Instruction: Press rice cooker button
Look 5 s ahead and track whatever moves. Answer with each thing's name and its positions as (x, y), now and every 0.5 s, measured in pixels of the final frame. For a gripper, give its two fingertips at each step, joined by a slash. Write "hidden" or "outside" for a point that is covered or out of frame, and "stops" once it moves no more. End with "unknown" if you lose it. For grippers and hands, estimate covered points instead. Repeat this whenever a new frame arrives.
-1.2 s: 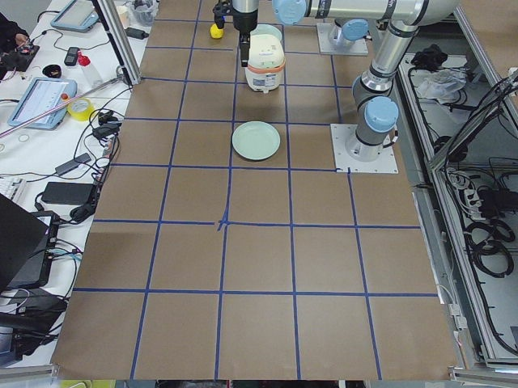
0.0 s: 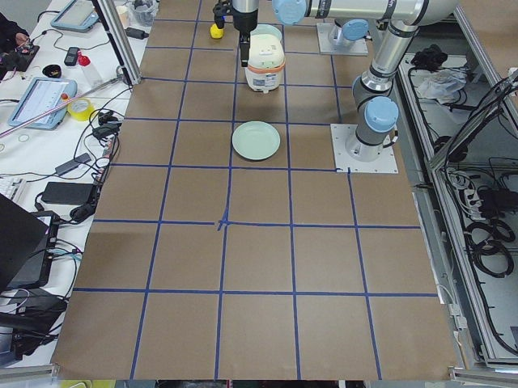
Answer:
right gripper: outside outside outside (253, 21)/(253, 20) (256, 26)/(256, 24) (259, 30)/(259, 29) (260, 34)/(260, 32) (261, 36)/(261, 34) (261, 36)/(261, 34) (258, 30)/(258, 28) (255, 23)/(255, 22)

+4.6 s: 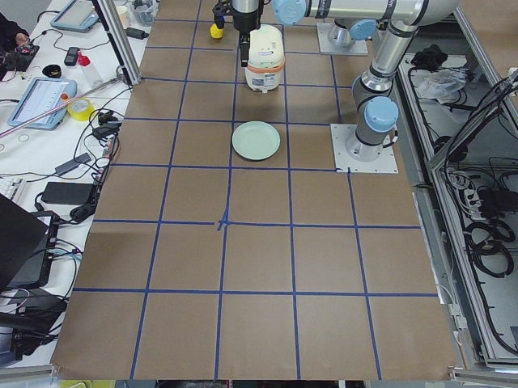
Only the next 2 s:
right gripper: (258, 29)/(258, 27) (254, 23)/(254, 21) (251, 17)/(251, 15) outside outside

